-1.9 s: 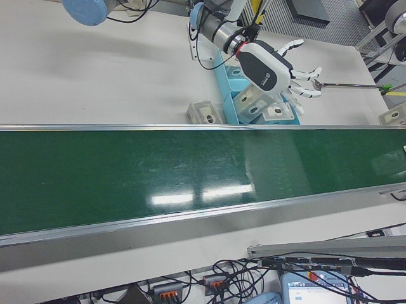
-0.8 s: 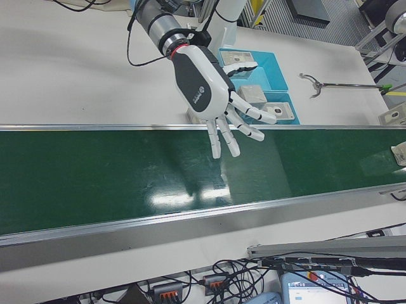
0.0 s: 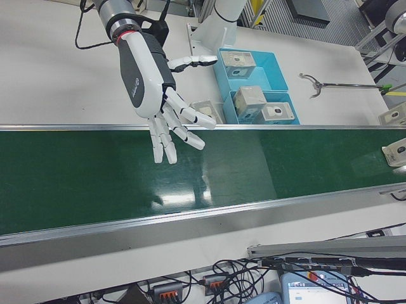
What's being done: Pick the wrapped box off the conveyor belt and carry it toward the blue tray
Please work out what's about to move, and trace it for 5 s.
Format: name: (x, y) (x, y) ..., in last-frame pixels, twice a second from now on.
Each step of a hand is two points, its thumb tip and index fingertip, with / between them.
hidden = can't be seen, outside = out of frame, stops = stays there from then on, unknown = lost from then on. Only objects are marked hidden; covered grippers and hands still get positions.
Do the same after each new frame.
wrapped white box: (395, 153) (393, 152) (390, 151) (387, 151) (383, 151) (379, 151) (374, 151) (368, 151) (360, 152) (352, 152) (344, 152)
white five-fingered robot hand: (217, 60)/(215, 125) (225, 62)/(228, 123) (234, 65)/(242, 121) (239, 67)/(249, 122) (239, 68)/(248, 125) (239, 68)/(246, 129) (241, 72)/(246, 137) (245, 80)/(248, 148) (242, 83)/(244, 151) (238, 85)/(239, 153) (236, 88)/(236, 157)

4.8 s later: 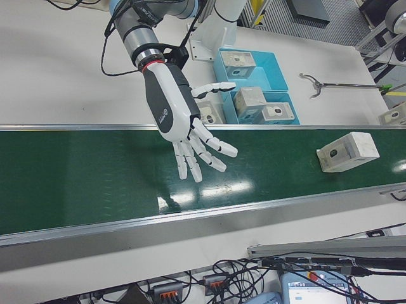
wrapped white box: (348, 152) (340, 152) (332, 153) (325, 153) (316, 153) (307, 154) (297, 155) (286, 155) (274, 155) (264, 156) (254, 156)
wrapped white box: (250, 103) (250, 103) (252, 103) (259, 101) (281, 101) (335, 106) (383, 111) (391, 110) (399, 110) hidden hidden
wrapped white box: (272, 114) (272, 114) (272, 114) (272, 114) (272, 114) (272, 114) (277, 114) (323, 113) (368, 113) (385, 115) (390, 117)
metal reacher with green handle: (350, 85) (357, 85) (355, 87) (338, 91) (333, 91) (350, 83) (367, 77) (379, 81) (391, 86) (373, 88) (349, 89)
white five-fingered robot hand: (235, 85)/(237, 154) (236, 92)/(236, 161) (235, 97)/(234, 166) (234, 99)/(232, 169) (233, 103)/(230, 171) (232, 108)/(231, 172) (231, 113)/(232, 173) (236, 116)/(239, 175) (241, 119)/(245, 177) (245, 121)/(250, 179) (247, 123)/(252, 180)
human hand on the left: outside outside (394, 88)/(387, 96) (379, 91)/(373, 100) (374, 90)/(369, 100) (389, 82)/(384, 90) (402, 75)/(396, 82) outside outside outside (388, 92)/(385, 99)
human hand on the right: outside outside outside outside outside outside (391, 100)/(387, 101) outside outside outside (403, 119)/(402, 123)

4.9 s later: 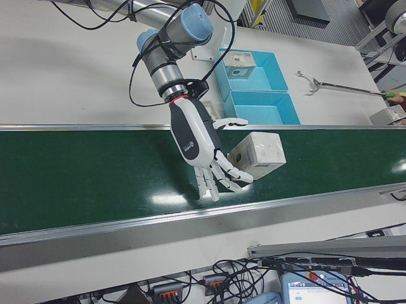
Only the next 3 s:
wrapped white box: (256, 156) (249, 156) (243, 152) (249, 136) (256, 123) (262, 114) (269, 104)
wrapped white box: (388, 117) (393, 115) stops
white five-fingered robot hand: (247, 122)/(252, 180) (247, 124)/(252, 181) (248, 122)/(252, 178) (257, 107)/(255, 154) (269, 90)/(270, 131) (284, 69)/(295, 109) (298, 49)/(319, 87)

